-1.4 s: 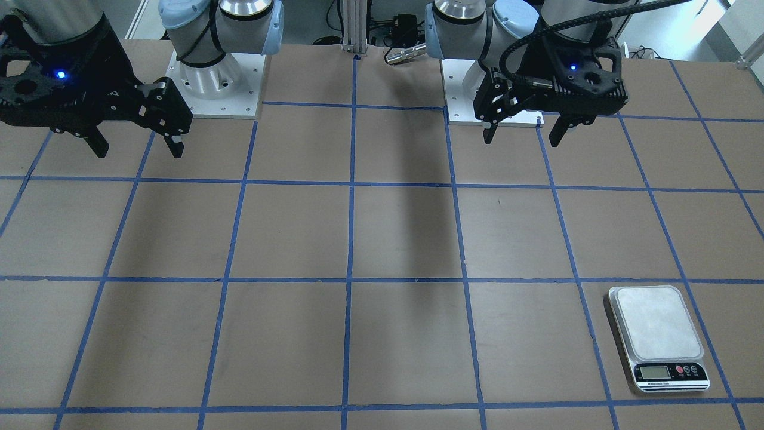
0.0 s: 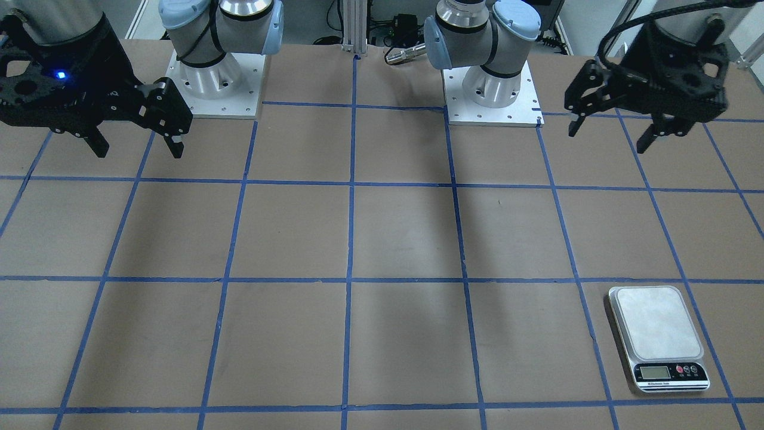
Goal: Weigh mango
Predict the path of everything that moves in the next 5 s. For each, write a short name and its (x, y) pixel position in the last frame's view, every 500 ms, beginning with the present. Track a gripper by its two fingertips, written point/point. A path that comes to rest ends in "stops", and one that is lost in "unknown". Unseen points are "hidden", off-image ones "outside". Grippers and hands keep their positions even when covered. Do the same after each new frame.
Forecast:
robot's left gripper: (650, 152)/(588, 135) (724, 179)/(669, 151) outside/(726, 200) outside outside outside outside outside outside outside outside

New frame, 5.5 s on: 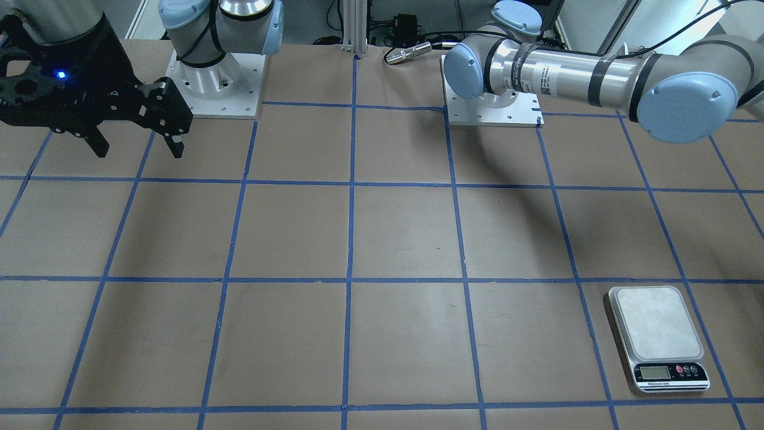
robot's left gripper: outside outside (759, 352)/(741, 323) (701, 338)/(684, 310) (679, 335)/(663, 307) (673, 338)/(658, 311) (666, 338)/(652, 311) (669, 342)/(651, 306) (683, 337)/(659, 295) (699, 303)/(672, 259) (707, 232)/(671, 188)

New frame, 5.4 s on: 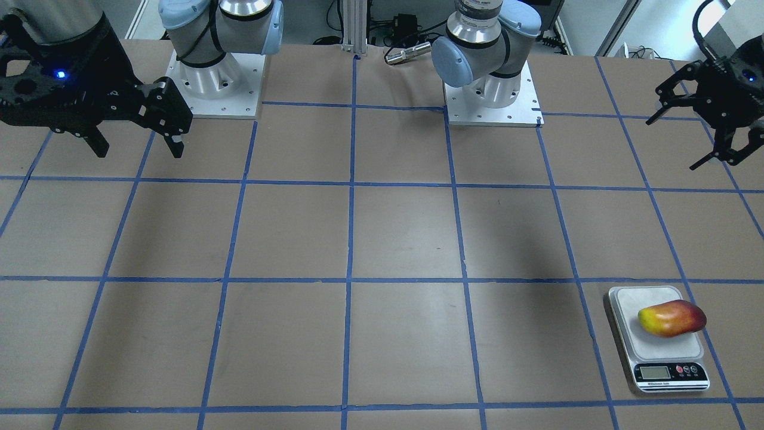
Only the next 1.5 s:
robot's left gripper: (691, 168)/(651, 127) (655, 149)/(606, 116) (582, 143)/(528, 120) (529, 131)/(474, 117)

